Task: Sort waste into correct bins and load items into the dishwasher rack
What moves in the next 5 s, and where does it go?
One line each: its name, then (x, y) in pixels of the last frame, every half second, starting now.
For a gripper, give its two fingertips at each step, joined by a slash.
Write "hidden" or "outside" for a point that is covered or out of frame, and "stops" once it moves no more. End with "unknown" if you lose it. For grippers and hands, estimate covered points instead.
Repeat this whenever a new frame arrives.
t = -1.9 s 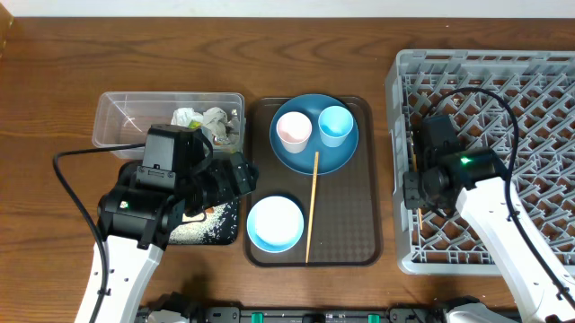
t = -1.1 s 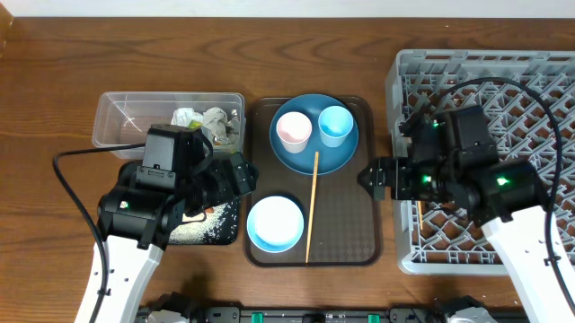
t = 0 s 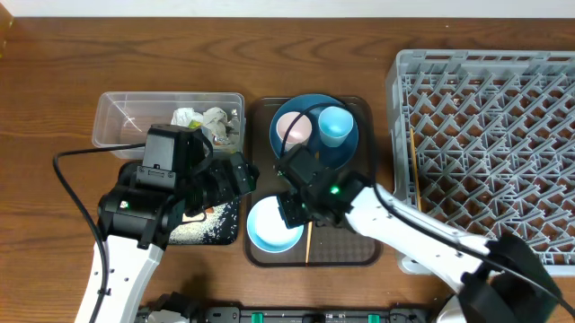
wooden chopstick: (312, 207) (312, 207) (312, 207) (312, 207) (312, 207) (313, 207) (315, 207) (321, 200) (353, 189) (410, 188) (428, 186)
robot's right gripper: (283, 212)/(294, 209) (309, 197)/(324, 196) (308, 196)/(325, 196) (311, 201)/(317, 201) (308, 201)/(318, 200) (308, 202)/(317, 201) (312, 202)/(313, 202) (316, 198)/(317, 198) (363, 181)/(363, 181) (423, 179)/(423, 179) (429, 178)/(429, 178)

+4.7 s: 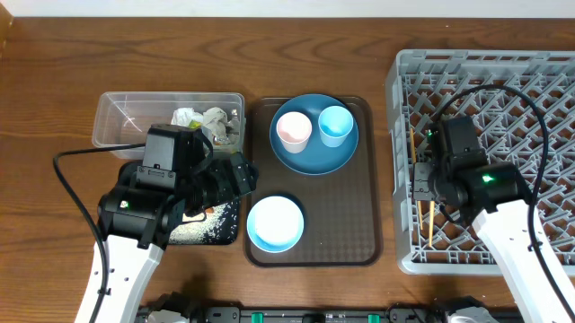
wooden chopstick: (433, 188) (425, 185) (417, 182) stops
robot's right gripper: (432, 179)/(432, 179) (426, 179)/(427, 179) (408, 179)/(441, 179) (409, 181)/(450, 181) (374, 184)/(410, 185) (335, 204)/(368, 194) (302, 216)/(332, 199) (287, 213)/(316, 196) (280, 192)/(311, 175) (279, 158)/(316, 141) (324, 140)/(367, 132)

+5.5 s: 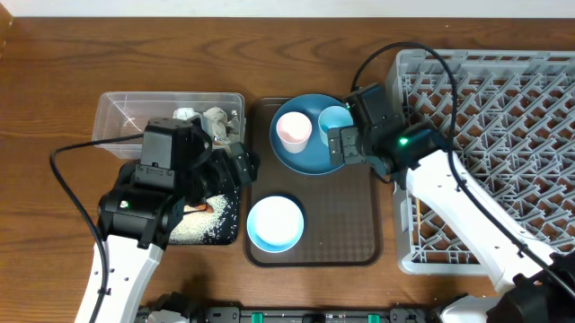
pink cup: (294, 132) (294, 132) (294, 132) (296, 132) (286, 119) (264, 146) (252, 186) (276, 191) (302, 207) (309, 212) (310, 213)
robot's left gripper: (226, 168)/(263, 154) (261, 131)/(285, 120) (273, 126)/(292, 115) (285, 132)/(295, 126) (280, 123)/(281, 123) (235, 113)/(236, 113) (238, 192)/(239, 192) (266, 192)/(266, 192) (290, 204)/(290, 204) (296, 206)/(297, 207) (296, 205)/(297, 205)
robot's right gripper: (337, 140)/(382, 134) (349, 135)/(394, 132) (349, 134)/(394, 131) (349, 134)/(394, 131) (348, 134)/(394, 131) (340, 139)/(376, 130) (334, 206)/(357, 172) (343, 260)/(351, 212) (339, 256)/(341, 203) (330, 243)/(330, 195) (328, 247)/(325, 202)

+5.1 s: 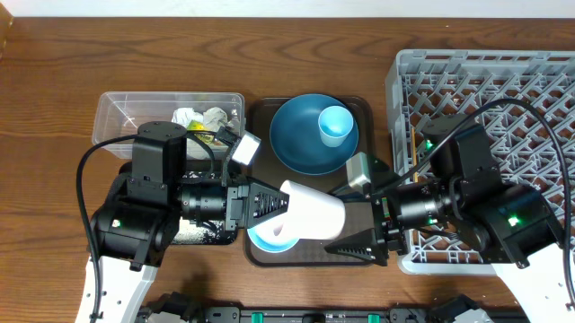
pink cup: (311, 213) (309, 211) (304, 214) (302, 212) (300, 207) (323, 190) (369, 166) (406, 161) (427, 162) (445, 165) (444, 169)
robot's left gripper: (296, 205)/(297, 206) (296, 205)/(296, 206) (293, 213)/(293, 214) (296, 213)/(298, 216) (282, 197)/(290, 202) (237, 176)/(262, 178) (221, 173)/(264, 175) stops
robot's right gripper: (327, 249)/(324, 203) (322, 235)/(321, 205) (318, 235)/(317, 205) (317, 232)/(316, 202) (315, 219)/(318, 190) (326, 207)/(333, 182) (380, 177)/(401, 170) (406, 169)/(431, 167) (427, 168)/(454, 169) (443, 172)/(471, 175) (441, 172)/(468, 176)

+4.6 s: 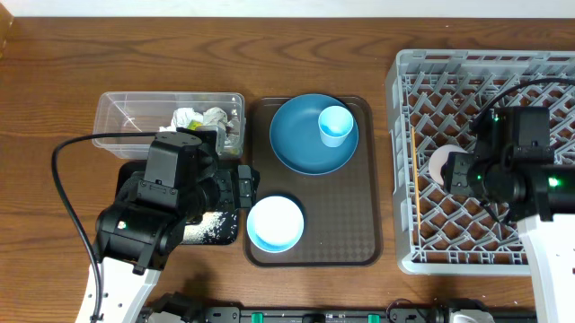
pink cup: (448, 166) (443, 170) (439, 176) (436, 175) (433, 177) (430, 183) (427, 188) stops
robot's left gripper: (221, 173)/(264, 175) (221, 173)/(264, 175) (221, 173)/(264, 175) (221, 173)/(264, 175) (221, 173)/(264, 175) (221, 173)/(264, 175) (221, 173)/(264, 175) (221, 173)/(264, 175) (221, 173)/(264, 175) (222, 163)/(266, 165) (263, 127)/(299, 125)
robot's right gripper: (445, 171)/(473, 175) (440, 172)/(467, 176) (438, 177)/(465, 181) (435, 174)/(461, 178) (431, 180)/(456, 184) (426, 183)/(459, 189) (425, 188)/(457, 194) (403, 171)/(445, 180) stops

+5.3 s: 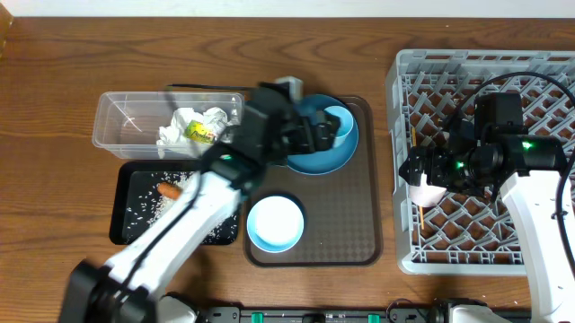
light blue cup: (335, 126) (335, 126) (332, 131) (332, 128) (332, 126) (320, 161) (327, 173) (332, 181) (337, 188) (339, 195) (335, 198)
robot's left gripper: (310, 122)/(346, 119) (310, 129)/(346, 121) (317, 129)/(333, 125) (324, 125)/(325, 125) (319, 126)/(320, 126) (309, 158)/(309, 158) (317, 170)/(317, 170) (330, 185)/(331, 185) (333, 188)/(334, 189) (327, 199)/(328, 199) (321, 202)/(323, 202)
robot's right gripper: (401, 171)/(443, 180) (401, 171)/(443, 180) (401, 171)/(443, 180) (401, 171)/(443, 180) (401, 171)/(443, 180) (401, 171)/(443, 180) (377, 193)/(405, 196) (360, 209)/(368, 188) (349, 217)/(350, 199) stops

